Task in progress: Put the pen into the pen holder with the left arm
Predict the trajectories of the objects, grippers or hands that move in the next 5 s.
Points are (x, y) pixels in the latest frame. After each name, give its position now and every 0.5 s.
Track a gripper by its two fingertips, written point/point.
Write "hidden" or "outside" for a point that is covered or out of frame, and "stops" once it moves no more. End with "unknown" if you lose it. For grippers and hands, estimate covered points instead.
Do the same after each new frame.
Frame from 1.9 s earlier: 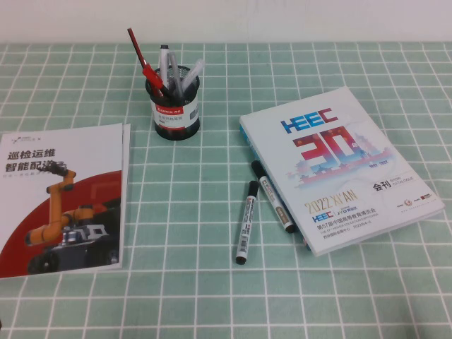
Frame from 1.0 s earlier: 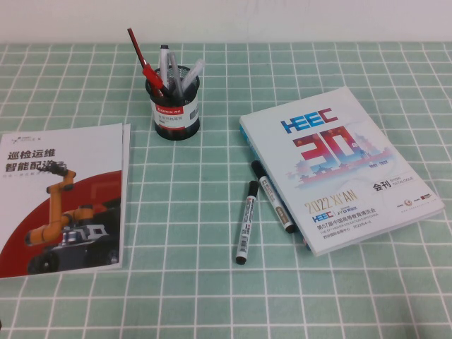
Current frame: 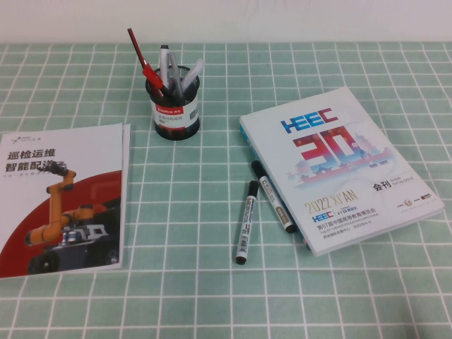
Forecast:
white marker pen with black cap: (247, 222) (247, 222) (247, 222) (247, 222) (243, 222) (240, 221) (238, 208) (244, 144) (250, 81) (219, 69) (188, 56)
black robot gripper: outside (34, 295)/(38, 290) (133, 210)/(146, 203) (230, 215)/(249, 206) (229, 217)/(249, 213) (227, 219)/(249, 221) (229, 208)/(249, 213) (243, 141)/(247, 142) (257, 73)/(245, 71) (226, 67)/(213, 65) (195, 61)/(181, 58)

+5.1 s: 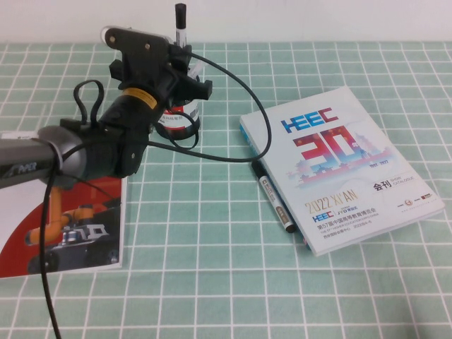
white marker pen with black cap: (182, 54) (178, 66) (175, 78) (172, 90) stops
black robot gripper: (189, 59)/(174, 57) (179, 44)/(159, 41) (170, 29)/(144, 25) (161, 14)/(129, 8) (69, 74)/(54, 68) outside outside outside outside outside outside

